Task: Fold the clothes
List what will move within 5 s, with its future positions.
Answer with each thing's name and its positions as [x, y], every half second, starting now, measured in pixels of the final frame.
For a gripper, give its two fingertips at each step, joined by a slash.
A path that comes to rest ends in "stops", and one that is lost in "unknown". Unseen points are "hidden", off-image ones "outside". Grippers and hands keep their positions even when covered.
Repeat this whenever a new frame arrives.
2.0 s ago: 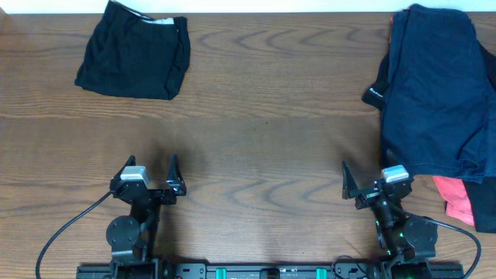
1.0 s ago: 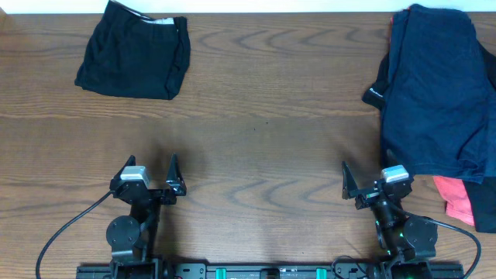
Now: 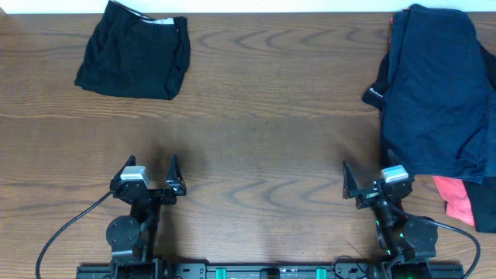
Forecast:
robot's left gripper: [135, 157]/[174, 156] [135, 157]/[174, 156] [136, 156]/[176, 156] [129, 146]/[174, 151] [125, 118]/[170, 117] [133, 95]/[174, 88] [166, 102]/[195, 96] [222, 106]/[255, 116] [229, 95]/[267, 104] stops
robot's right gripper: [345, 161]/[387, 150] [347, 160]/[389, 150] [350, 155]/[395, 145] [359, 130]/[407, 119] [356, 65]/[405, 53] [353, 57]/[393, 49] [403, 43]/[448, 42] [449, 53]/[484, 63] [461, 80]/[487, 93] [473, 89]/[486, 97] [478, 86]/[487, 91]

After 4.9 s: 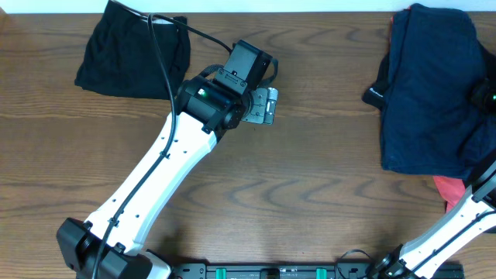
navy blue shorts: [436, 96] [436, 96] [436, 96] [430, 94] [413, 92] [412, 91] [422, 98] [422, 98] [420, 94] [419, 91] [415, 90]
blue denim garment: [445, 99] [445, 99] [445, 99] [440, 97] [432, 94] [429, 93] [432, 98] [432, 98] [432, 95] [431, 92] [430, 90]
black garment with white logo: [451, 122] [451, 122] [451, 122] [445, 122] [440, 121] stops
red garment: [440, 126] [440, 126] [440, 126] [433, 124] [428, 122] stops
robot's left gripper: [228, 95]/[266, 102] [228, 95]/[266, 102] [228, 95]/[266, 102] [228, 94]/[265, 102] [189, 80]/[231, 81] [178, 82]/[221, 82] [182, 84]/[224, 84] stops
robot's right gripper: [477, 88]/[483, 92] [486, 76]/outside [479, 91]/[483, 93] [477, 92]/[477, 92] [404, 46]/[404, 46] [426, 56]/[428, 56] [475, 76]/[493, 84] [449, 96]/[467, 105] [457, 99]/[457, 99] [454, 78]/[454, 78] [445, 68]/[445, 68]

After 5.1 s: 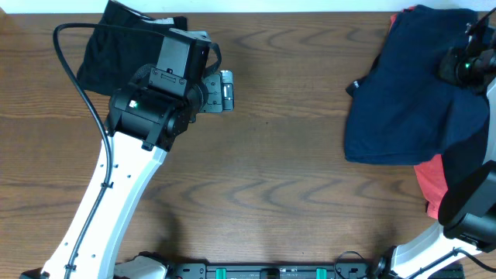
navy blue shorts: [415, 90] [417, 101] [417, 101] [417, 101] [417, 101] [417, 101] [416, 101] [385, 98] [340, 97] [318, 108] [300, 117]
blue denim garment: [429, 90] [432, 99] stops
robot's left gripper: [184, 84]/[225, 85] [184, 84]/[225, 85] [184, 85]/[225, 85] [187, 86]/[227, 86] [187, 86]/[228, 86] [187, 85]/[228, 86] [183, 83]/[222, 85] [92, 74]/[139, 63] [54, 93]/[101, 75] [56, 97]/[103, 80] [49, 94]/[96, 77]
robot's right gripper: [443, 67]/[449, 69] [445, 87]/[469, 99] [430, 134]/[450, 146] [430, 143]/[450, 156] [435, 141]/[457, 155] [436, 152]/[458, 165] [436, 154]/[436, 154] [321, 77]/[321, 77] [207, 128]/[207, 128] [198, 139]/[199, 138] [172, 144]/[172, 144]

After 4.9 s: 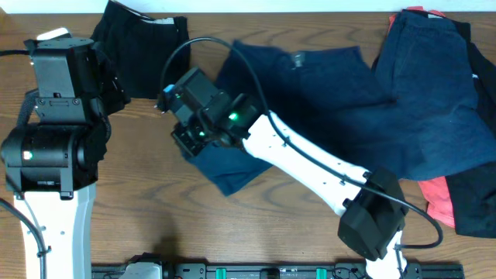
navy blue shorts: [302, 115] [292, 125] [288, 129] [288, 129] [288, 129] [288, 129] [288, 129] [288, 129] [288, 129] [290, 122] [296, 105]
blue denim garment: [432, 101] [432, 101] [432, 101] [432, 101] [433, 101] [443, 101] [449, 101] stops
black garment with white logo: [439, 121] [439, 121] [439, 121] [439, 121] [439, 121] [451, 120] [459, 119] stops
red garment: [428, 122] [428, 122] [428, 122] [428, 122] [428, 122] [443, 123] [453, 124] stops
robot's left gripper: [54, 93]/[101, 76] [39, 98]/[86, 79] [59, 93]/[104, 77] [82, 88]/[124, 76] [84, 86]/[126, 73] [84, 88]/[126, 75] [84, 85]/[126, 72] [82, 86]/[128, 71] [83, 89]/[129, 75] [84, 89]/[130, 75] [87, 89]/[133, 75]
robot's right gripper: [177, 139]/[177, 139] [187, 141]/[211, 119] [327, 66]/[364, 68] [380, 96]/[391, 100] [387, 101]/[399, 106] [422, 104]/[438, 112] [421, 99]/[444, 111] [367, 43]/[396, 48] [329, 56]/[356, 55] [335, 58]/[347, 58] [338, 25]/[338, 25]

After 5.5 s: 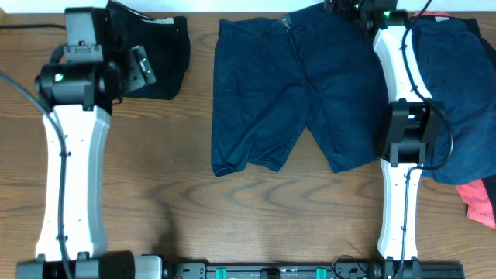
navy blue shorts: [301, 88] [301, 88] [301, 88] [299, 90] [285, 102] [263, 120] [258, 128] [265, 129] [270, 130] stops
robot's left gripper: [98, 78]/[141, 66] [181, 55]/[214, 58] [207, 66]/[235, 71] [219, 79]/[223, 80] [187, 113]/[188, 113] [177, 107]/[178, 107] [170, 127]/[171, 127] [151, 143]/[170, 143] [141, 136]/[167, 135] [86, 111]/[121, 98] [80, 112]/[115, 100]
robot's right gripper: outside [329, 34]/[363, 36] [332, 44]/[362, 45] [333, 44]/[362, 45] [333, 45]/[356, 47] [281, 74]/[298, 72] [271, 88]/[288, 83] [291, 73]/[308, 70] [288, 72]/[317, 69] [245, 106]/[271, 92] [265, 103]/[265, 103]

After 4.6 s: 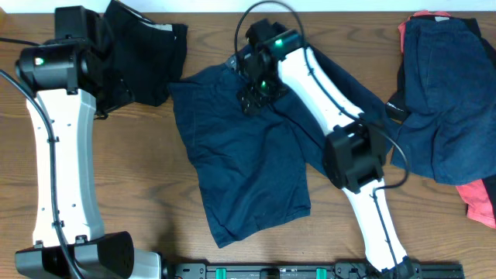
navy blue shorts: [270, 130] [271, 128] [271, 129] [270, 132] [270, 132] [270, 132] [270, 132] [270, 132] [267, 144] [260, 148] [254, 152]
robot's left gripper: [81, 113]/[116, 100] [80, 112]/[115, 100] [82, 108]/[117, 96] [111, 98]/[142, 90] [162, 93]/[187, 98] [159, 90]/[181, 94] [162, 100]/[181, 101] [170, 110]/[180, 109] [172, 140]/[172, 140] [151, 153]/[162, 152] [111, 120]/[143, 112]
robot's right gripper: [248, 114]/[272, 98] [266, 104]/[266, 104] [265, 112]/[265, 112] [250, 116]/[266, 90] [278, 71]/[309, 58] [284, 73]/[314, 62] [284, 73]/[314, 62] [284, 73]/[315, 62] [284, 73]/[315, 62] [288, 92]/[318, 83] [291, 131]/[319, 126]

